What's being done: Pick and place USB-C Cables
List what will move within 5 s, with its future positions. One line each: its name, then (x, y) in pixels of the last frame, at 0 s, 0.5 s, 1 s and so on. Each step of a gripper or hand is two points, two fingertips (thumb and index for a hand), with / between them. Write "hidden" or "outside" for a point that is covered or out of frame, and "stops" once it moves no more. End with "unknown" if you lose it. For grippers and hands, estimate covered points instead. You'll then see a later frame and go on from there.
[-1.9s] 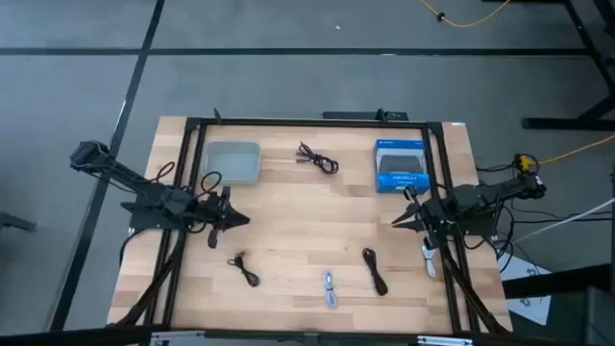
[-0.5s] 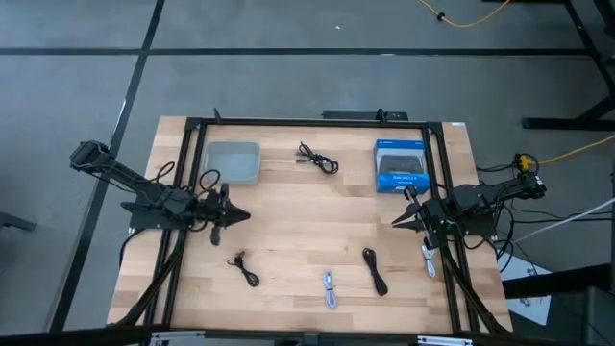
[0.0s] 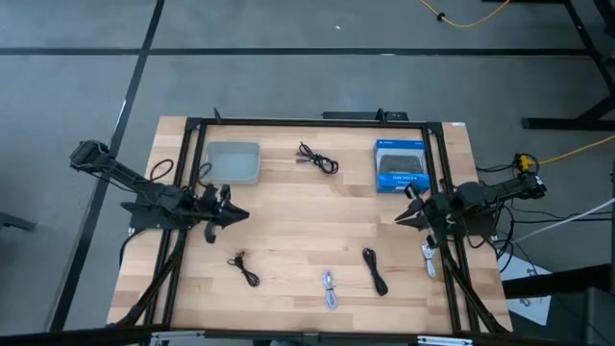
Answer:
passer-by's hand: outside outside outside outside outside outside outside (80, 13)/(75, 22) (31, 99)/(22, 112) outside outside
robot's left gripper: (249, 215)/(249, 217) (260, 222)/(259, 224) (276, 196)/(277, 198) (277, 197)/(277, 199) (277, 199)/(277, 201) (278, 214)/(278, 215) stops
robot's right gripper: (397, 222)/(396, 219) (426, 199)/(424, 196) (411, 179)/(411, 176) (368, 180)/(369, 178) (342, 156)/(343, 154) (327, 146)/(328, 144) (326, 151)/(327, 150) (323, 149)/(324, 147) (320, 144)/(321, 142) (320, 145)/(321, 144) (317, 152)/(318, 151)

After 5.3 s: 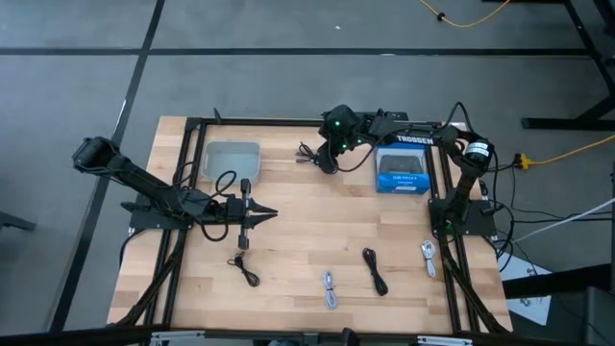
robot's right gripper: (318, 152)/(319, 150) (324, 154)/(325, 152) (326, 158)/(327, 156) (324, 159)/(324, 157) (323, 190)/(323, 188) (327, 226)/(327, 224) (330, 253)/(331, 241) (339, 273)/(332, 262) (334, 281)/(326, 271) (330, 282)/(323, 272) (329, 279)/(326, 275)

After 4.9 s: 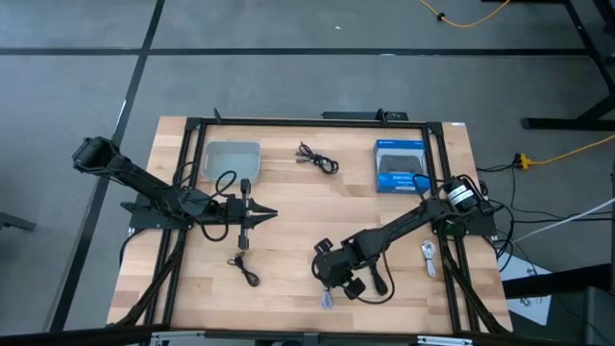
pale blue coiled cable: (327, 290) (318, 286) (317, 268) (312, 207) (286, 176) (259, 146) (247, 147) (239, 155) (238, 154) (238, 157) (245, 168)
robot's left gripper: (278, 212)/(278, 214) (278, 212)/(278, 214) (278, 212)/(278, 214) (278, 212)/(278, 214) (278, 213)/(278, 214) (278, 213)/(278, 214) (269, 230)/(269, 231) (252, 242)/(252, 244) stops
robot's right gripper: (329, 280)/(326, 274) (325, 271)/(325, 271) (329, 256)/(329, 256) (327, 200)/(327, 199) (304, 145)/(304, 145) (271, 138)/(271, 138) (255, 150)/(256, 149) (251, 152)/(251, 152) (250, 151)/(250, 150) (248, 153)/(249, 151) (243, 154)/(245, 149)

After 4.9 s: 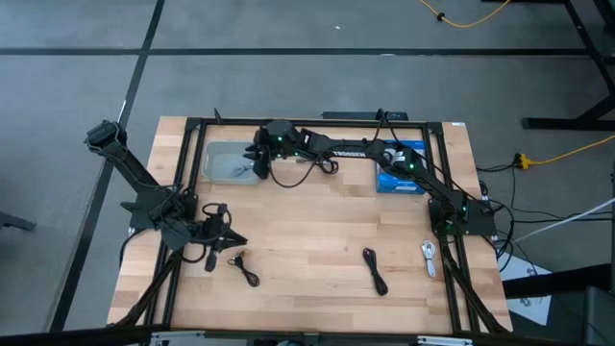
white coiled cable: (429, 259) (429, 259) (429, 259) (429, 259) hidden hidden hidden hidden hidden (374, 223) (336, 183)
robot's left gripper: (247, 241)/(247, 243) (249, 241)/(248, 243) (254, 231)/(254, 232) (256, 226)/(256, 228) (256, 226)/(256, 228) (256, 226)/(256, 228) (256, 226)/(256, 228) (256, 226)/(256, 228) (256, 226)/(256, 228) (254, 237)/(254, 238) (251, 249)/(250, 251)
robot's right gripper: (244, 155)/(245, 149) (271, 166)/(273, 161) (329, 203)/(331, 197) (387, 240)/(390, 234) (402, 257)/(408, 253) (427, 260)/(434, 258) (427, 261)/(434, 260) (425, 262)/(428, 261) (415, 258)/(417, 258) (374, 228)/(375, 227) (335, 190)/(335, 189)

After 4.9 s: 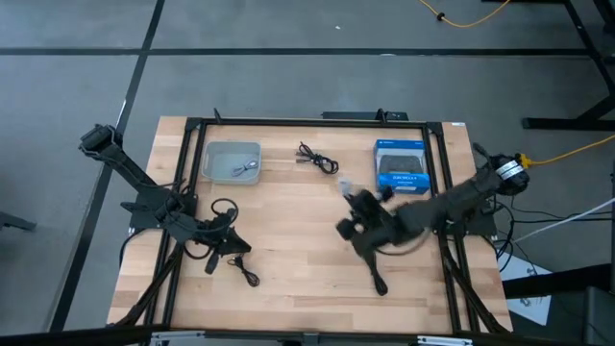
white coiled cable: (346, 190) (294, 152) (248, 143) (232, 161) (226, 164) (221, 163) stops
robot's right gripper: (346, 197)/(347, 196) (290, 152)/(290, 151) (249, 146)/(249, 145) (236, 159)/(238, 153) (243, 156)/(249, 145) (312, 190)/(318, 179) (308, 262)/(312, 249) (262, 277)/(265, 264) (259, 270)/(263, 257) stops

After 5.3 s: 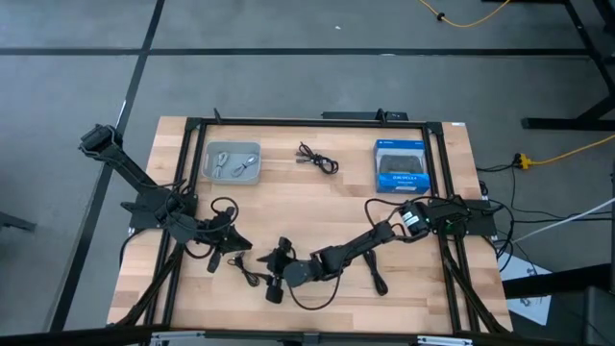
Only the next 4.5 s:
black coiled cable: (244, 269) (244, 269) (244, 269) (236, 272) (233, 269) (229, 268) (229, 268) (229, 268) (229, 268) hidden
robot's left gripper: (252, 246)/(252, 248) (252, 246)/(252, 247) (252, 246)/(252, 247) (252, 246)/(252, 248) (252, 246)/(252, 248) (252, 246)/(252, 248) (247, 254)/(247, 255) (214, 272)/(214, 272) (214, 273)/(214, 273) (261, 261)/(261, 261)
robot's right gripper: (253, 273)/(257, 260) (253, 277)/(256, 264) (252, 283)/(254, 271) (243, 290)/(244, 281) (244, 283)/(244, 283) (235, 288)/(235, 288) (229, 281)/(229, 281) (254, 278)/(254, 278) (278, 244)/(278, 244) (288, 240)/(288, 240)

